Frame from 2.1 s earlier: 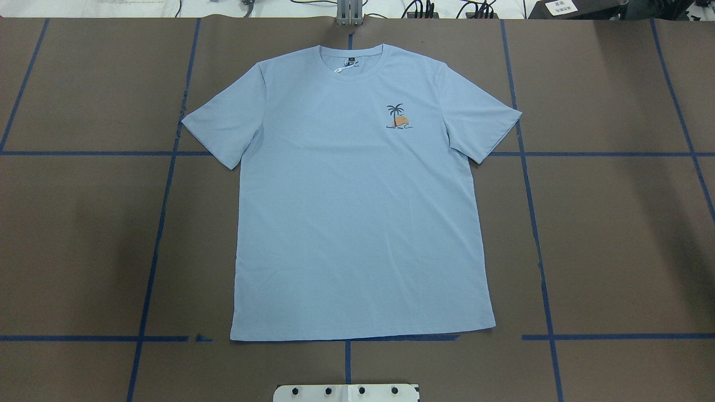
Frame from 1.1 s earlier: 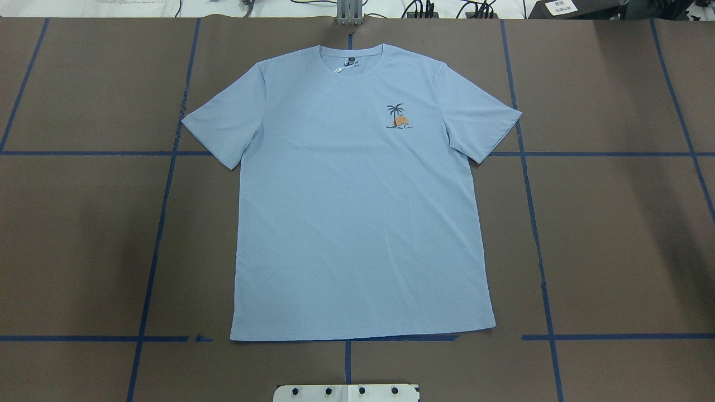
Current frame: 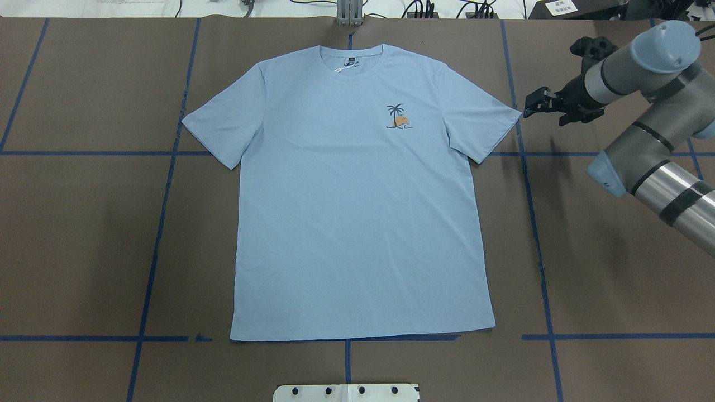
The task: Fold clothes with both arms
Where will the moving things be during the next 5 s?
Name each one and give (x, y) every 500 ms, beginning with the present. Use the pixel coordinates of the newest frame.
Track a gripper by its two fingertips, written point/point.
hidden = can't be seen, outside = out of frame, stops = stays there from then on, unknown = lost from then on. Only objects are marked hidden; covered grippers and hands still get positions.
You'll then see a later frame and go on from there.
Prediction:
robot's left gripper: outside outside outside outside outside outside outside (35, 82)/(67, 89) (124, 106)/(155, 106) (163, 119)/(191, 118) (176, 122)/(201, 121)
robot's right gripper: (527, 115)/(560, 122) (508, 111)/(534, 118) (505, 113)/(530, 120) (512, 114)/(517, 116) (467, 105)/(467, 105) (420, 104)/(420, 104) (402, 92)/(415, 97) (400, 70)/(434, 85) (453, 61)/(487, 77) (503, 77)/(536, 91) (514, 84)/(548, 98)

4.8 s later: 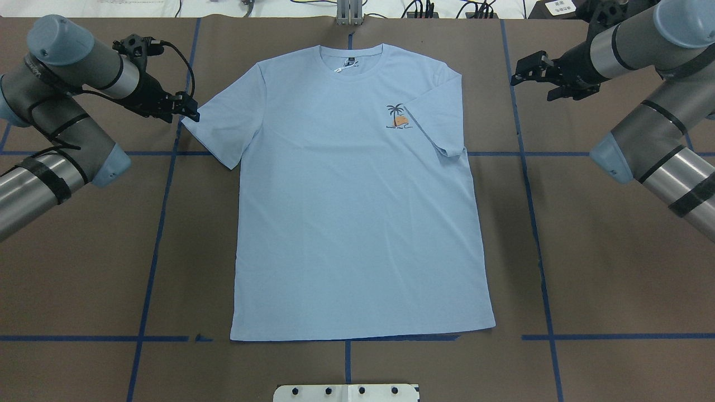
robot's left gripper: (173, 121)/(198, 120) (178, 125)/(203, 125) (183, 126)/(201, 125) (202, 120)/(202, 119) (246, 104)/(247, 104) (290, 108)/(291, 108) (305, 121)/(324, 116) (311, 158)/(340, 150) (306, 204)/(334, 193) (299, 217)/(328, 206) (294, 227)/(324, 216)
robot's right gripper: (512, 82)/(546, 96) (516, 85)/(549, 98) (518, 84)/(552, 98) (519, 84)/(553, 97) (519, 85)/(553, 98) (515, 91)/(549, 103) (499, 94)/(533, 107) (458, 137)/(490, 159) (470, 250)/(504, 273) (481, 314)/(515, 333) (489, 321)/(500, 327)

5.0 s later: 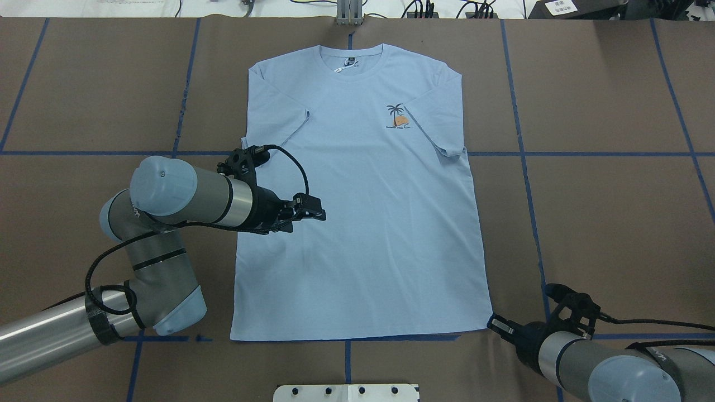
robot's left gripper: (295, 226)/(325, 216) (292, 229)/(322, 218) (291, 229)/(321, 218) (291, 229)/(321, 218) (291, 229)/(321, 218) (286, 231)/(317, 220) (276, 266)/(310, 252) (255, 327)/(293, 309) (232, 356)/(263, 339) (230, 354)/(256, 339) (228, 349)/(253, 336)
robot's right gripper: (489, 321)/(501, 328) (490, 318)/(502, 325) (488, 317)/(505, 326) (488, 319)/(503, 327) (488, 321)/(501, 328) (491, 325)/(491, 325) (482, 320)/(482, 320) stops

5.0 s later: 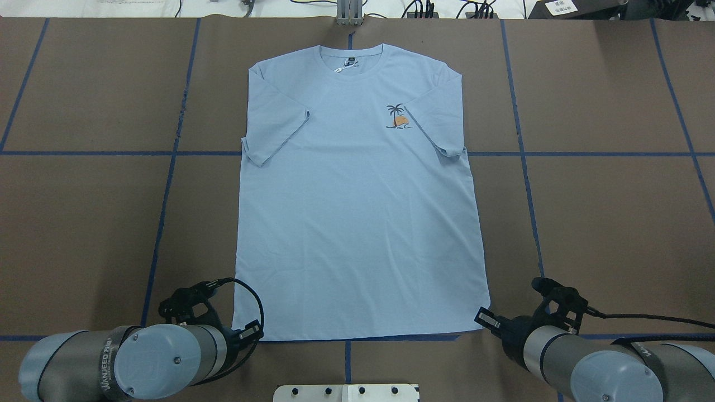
light blue T-shirt: (359, 200) (359, 200) (359, 200) (359, 200) (359, 200) (359, 200) (358, 194) (358, 186) (358, 178) (357, 160) (357, 144)
robot's left gripper: (228, 350)/(254, 337) (228, 346)/(252, 333) (228, 345)/(251, 333) (230, 344)/(249, 334) (241, 337)/(241, 337) (245, 338)/(245, 338) (237, 352)/(237, 351) (242, 320)/(242, 320) (256, 227)/(256, 226) (242, 142)/(243, 142) (244, 102)/(244, 102)
robot's right gripper: (484, 318)/(484, 318) (483, 318)/(483, 318) (483, 318)/(483, 318) (483, 318)/(483, 318) (484, 318)/(484, 318) (484, 318)/(484, 318) (500, 344)/(500, 344) (494, 308)/(494, 308) (471, 197)/(471, 197) (478, 115)/(478, 115) (472, 91)/(472, 91)

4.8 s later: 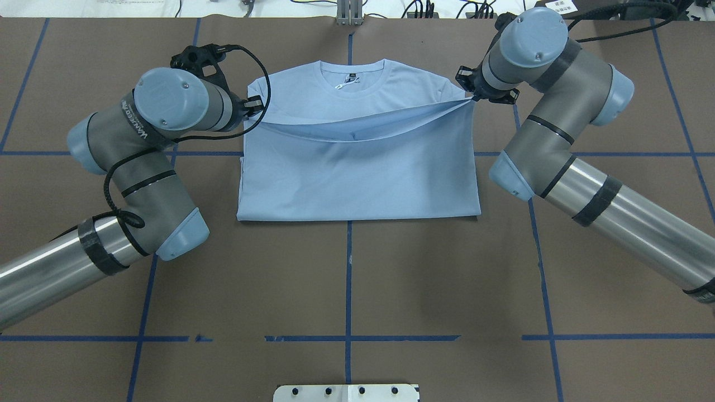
robot's left gripper: (244, 115)/(244, 115) (243, 85)/(244, 85) (247, 83)/(247, 83) (249, 83)/(250, 82) (242, 80)/(254, 76) (246, 77)/(260, 73) stops
robot's right gripper: (475, 96)/(475, 96) (468, 87)/(468, 87) (469, 91)/(469, 91) (468, 91)/(469, 91) (456, 86)/(474, 94) (458, 140)/(483, 155) (451, 171)/(473, 191) (451, 180)/(473, 199) (459, 184)/(481, 203) (466, 189)/(482, 203) (469, 196)/(469, 196)

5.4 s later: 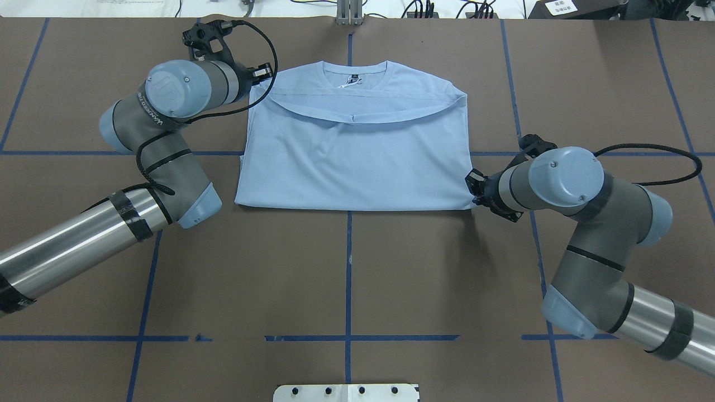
light blue T-shirt: (355, 141) (383, 167) (421, 237) (429, 277) (430, 278) (430, 278) (430, 278) (430, 278) (430, 278) (430, 277) (417, 263)
robot's left gripper: (252, 80)/(265, 75) (255, 86)/(269, 82) (280, 128)/(294, 122) (291, 178)/(305, 172) (283, 236)/(302, 223) (277, 251)/(296, 238) (278, 263)/(298, 250) (287, 264)/(302, 254) (287, 263)/(300, 255) (287, 257)/(296, 251) (273, 210)/(274, 210)
robot's right gripper: (477, 201)/(477, 201) (492, 246)/(492, 246) (499, 378)/(499, 378) (485, 358)/(509, 372) (444, 223)/(481, 249) (451, 194)/(488, 216) stops

